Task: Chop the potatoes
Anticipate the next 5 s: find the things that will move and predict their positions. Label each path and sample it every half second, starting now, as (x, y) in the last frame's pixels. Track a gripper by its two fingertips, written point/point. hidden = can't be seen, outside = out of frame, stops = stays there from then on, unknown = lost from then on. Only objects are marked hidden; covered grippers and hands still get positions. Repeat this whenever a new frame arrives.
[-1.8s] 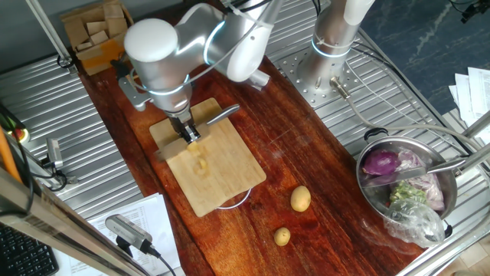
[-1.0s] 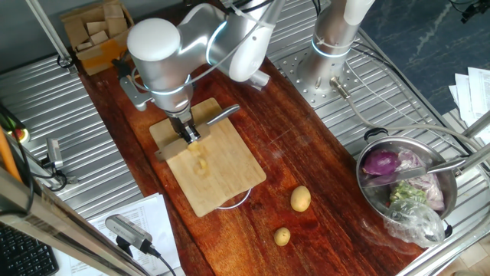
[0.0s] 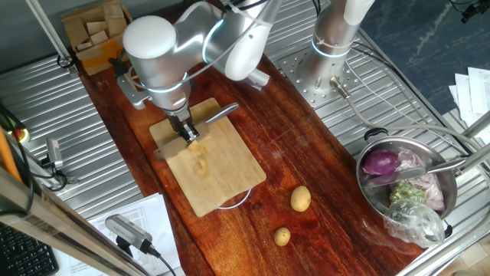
steel cleaver: (194, 134) (193, 131) (193, 130) (195, 138) (197, 143) (199, 143) (201, 146) stops
gripper: (187, 139)/(187, 139) (187, 135)/(187, 135) (187, 132)/(187, 132) (190, 147)/(190, 146) (191, 147)/(191, 147) (193, 148)/(193, 148) (195, 154)/(195, 153) (197, 152)/(197, 151) stops

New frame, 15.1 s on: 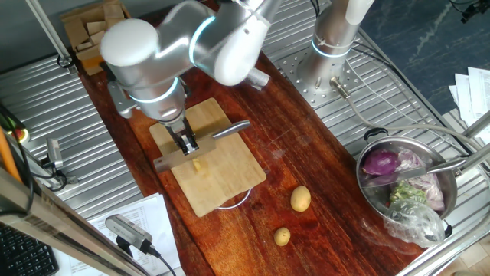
steel cleaver: (198, 148) (199, 154) (205, 162) (209, 163) (210, 163) (209, 163) (206, 165) (204, 166) (203, 168) (201, 171) (201, 172)
gripper: (193, 151)/(192, 151) (190, 151)/(190, 150) (196, 160)/(196, 160) (202, 165)/(202, 165) (204, 165)/(204, 165) (204, 166)/(204, 165) (205, 168)/(203, 163) (203, 166)/(201, 161) (203, 164)/(200, 159) stops

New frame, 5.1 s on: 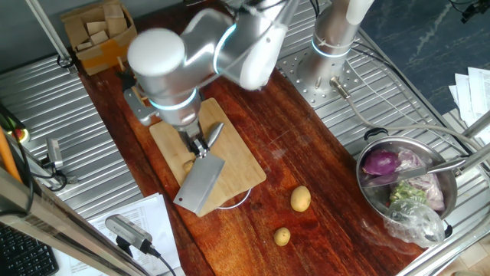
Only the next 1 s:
gripper: (200, 154)/(196, 149) (198, 148)/(198, 147) (195, 135)/(195, 135)

